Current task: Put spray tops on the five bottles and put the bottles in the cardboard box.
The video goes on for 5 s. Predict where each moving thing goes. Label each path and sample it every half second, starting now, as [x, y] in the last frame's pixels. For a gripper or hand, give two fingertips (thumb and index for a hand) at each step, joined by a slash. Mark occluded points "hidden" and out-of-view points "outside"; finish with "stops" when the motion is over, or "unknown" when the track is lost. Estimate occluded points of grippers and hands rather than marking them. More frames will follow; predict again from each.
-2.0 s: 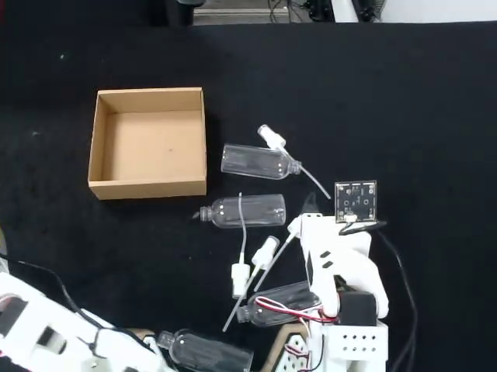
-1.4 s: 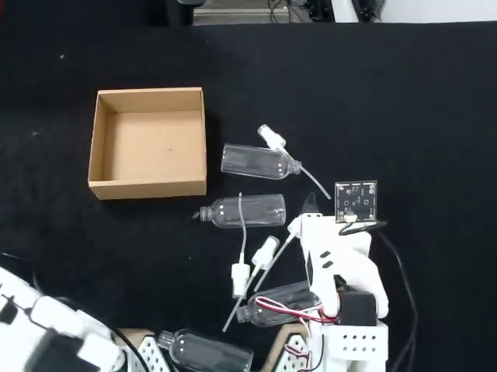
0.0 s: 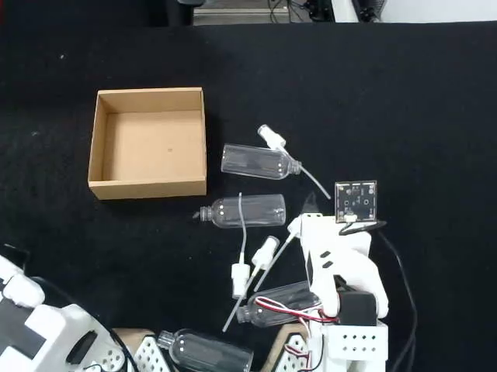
clear bottle with spray top: hidden hidden hidden [103, 94] [120, 98] [118, 98] [111, 99] [111, 100] stops
left gripper: outside outside [18, 125]/[31, 118] [94, 88]/[125, 88] [110, 88]/[138, 89] [109, 86]/[136, 87] [101, 86]/[130, 87] [98, 86]/[130, 87] [95, 87]/[130, 88] [86, 83]/[126, 81] [89, 92]/[128, 93]
human hand: outside outside outside outside outside [71, 368]/[75, 351] [56, 368]/[66, 349] [42, 369]/[60, 352] [28, 370]/[54, 354] [23, 370]/[44, 361] outside

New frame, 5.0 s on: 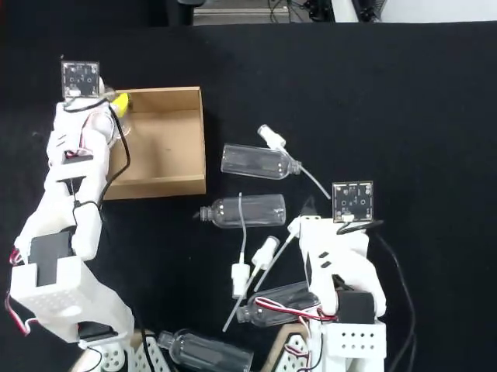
left gripper: [89, 92]/[128, 93] [83, 95]/[124, 95] [75, 117]/[116, 115] [80, 134]/[116, 134] [90, 146]/[114, 146] [101, 137]/[123, 138] [108, 131]/[129, 132] [110, 126]/[131, 128] [108, 135]/[126, 143] [104, 154]/[117, 172] [176, 220]/[165, 248]
right gripper: [311, 196]/[314, 197] [311, 196]/[314, 197] [311, 196]/[314, 197] [311, 196]/[314, 197] [311, 196]/[314, 197] [311, 196]/[314, 197] [311, 196]/[314, 197] [311, 196]/[314, 197] [311, 196]/[314, 197] [311, 196]/[314, 197] [324, 197]/[327, 197]

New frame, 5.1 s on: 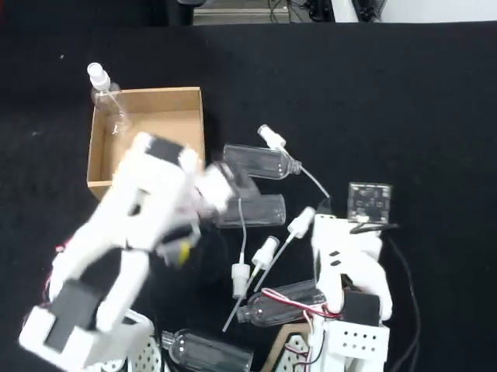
clear plastic bottle: [207, 353] [208, 353] [208, 353] [208, 353] [210, 350] [210, 351] [213, 353] [209, 335] [204, 313] [191, 292] [142, 278]
white spray top with tube: [252, 277] [252, 277] [252, 277] [252, 277] [251, 277] [251, 277] [252, 277] [247, 271] [241, 264] [236, 257] [234, 253]
left gripper: [194, 236]/[178, 266] [192, 298]/[177, 336] [195, 317]/[183, 352] [197, 336]/[190, 368] [203, 335]/[195, 369] [207, 334]/[191, 370] [213, 337]/[196, 368] [208, 319]/[194, 352] [200, 297]/[189, 332] [183, 277]/[177, 313] [134, 265]/[138, 298]
right gripper: [327, 197]/[330, 198] [332, 197]/[335, 198] [344, 195]/[347, 196] [355, 193]/[358, 194] stops

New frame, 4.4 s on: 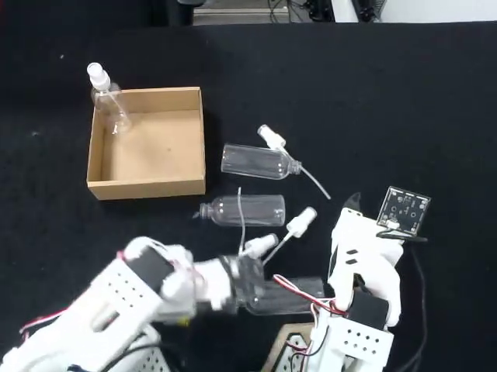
clear plastic bottle: [200, 295] [152, 281] [103, 267] [83, 263] [75, 255] [79, 259] [85, 256] [83, 253] [84, 257] stops
white spray top with tube: [237, 257] [235, 253] [232, 250] stops
left gripper: [193, 279]/[185, 316] [144, 268]/[146, 301] [94, 256]/[107, 285] [74, 252]/[92, 280] [59, 246]/[79, 267] [81, 256]/[80, 237] [95, 256]/[89, 232] [89, 249]/[75, 219] [82, 246]/[63, 211] [78, 242]/[69, 230] [67, 232]/[59, 223]

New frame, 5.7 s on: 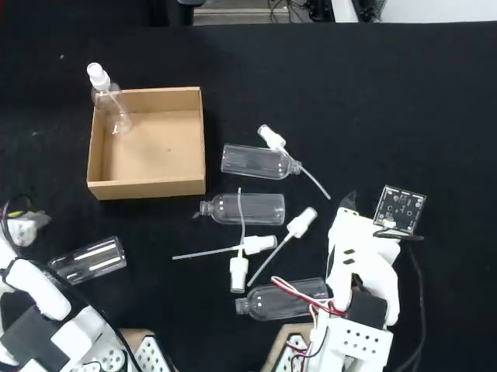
clear plastic bottle: [81, 263] [82, 266] [81, 264] [88, 265] [89, 267] [88, 269] [74, 269] [47, 268] [38, 267] [43, 267] [68, 259]
left gripper: [51, 219]/[44, 213] [82, 242]/[75, 236] [71, 238]/[61, 228] [56, 220]/[52, 208] [73, 227]/[70, 215] [99, 240]/[94, 231] [84, 253]/[91, 240] [41, 261]/[67, 243] [29, 260]/[66, 245] [34, 261]/[77, 249] [54, 256]/[91, 244]
right gripper: [353, 191]/[356, 192] [353, 191]/[356, 192] [353, 191]/[356, 192] [353, 191]/[356, 192] [353, 191]/[356, 192] [353, 191]/[356, 192] [353, 191]/[356, 192] [353, 191]/[356, 192] [353, 191]/[356, 192] [353, 191]/[356, 192] [335, 190]/[339, 191]

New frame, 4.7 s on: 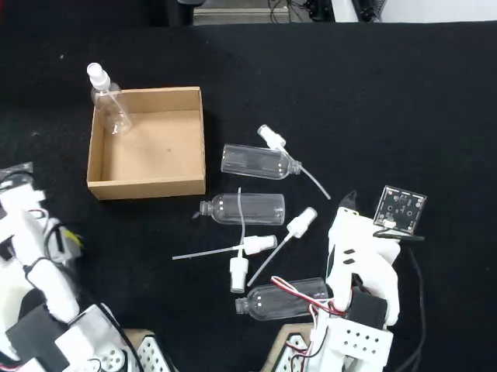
clear plastic bottle: [48, 267] [82, 254] [90, 251] [89, 248] [89, 247] [89, 246] [89, 246] [92, 241] [108, 211] [125, 181] [135, 164]
white spray top with tube: [284, 242] [284, 242] [284, 242] [284, 242] [284, 242] [283, 243] [294, 243] [324, 209] [316, 157] [309, 105] [304, 74]
left gripper: [39, 262]/[81, 249] [64, 253]/[99, 241] [72, 247]/[106, 236] [71, 243]/[105, 232] [71, 241]/[104, 231] [71, 241]/[104, 231] [71, 241]/[104, 231] [75, 235]/[108, 226] [92, 206]/[129, 202] [109, 176]/[150, 177] [120, 159]/[162, 163]
right gripper: [353, 191]/[356, 192] [323, 190]/[327, 191] [283, 194]/[287, 193] [286, 198]/[297, 202] [291, 211]/[308, 219] [292, 218]/[309, 228] [297, 219]/[312, 225] [318, 175]/[334, 177] [310, 111]/[331, 114] [302, 48]/[328, 50] [297, 9]/[326, 12]

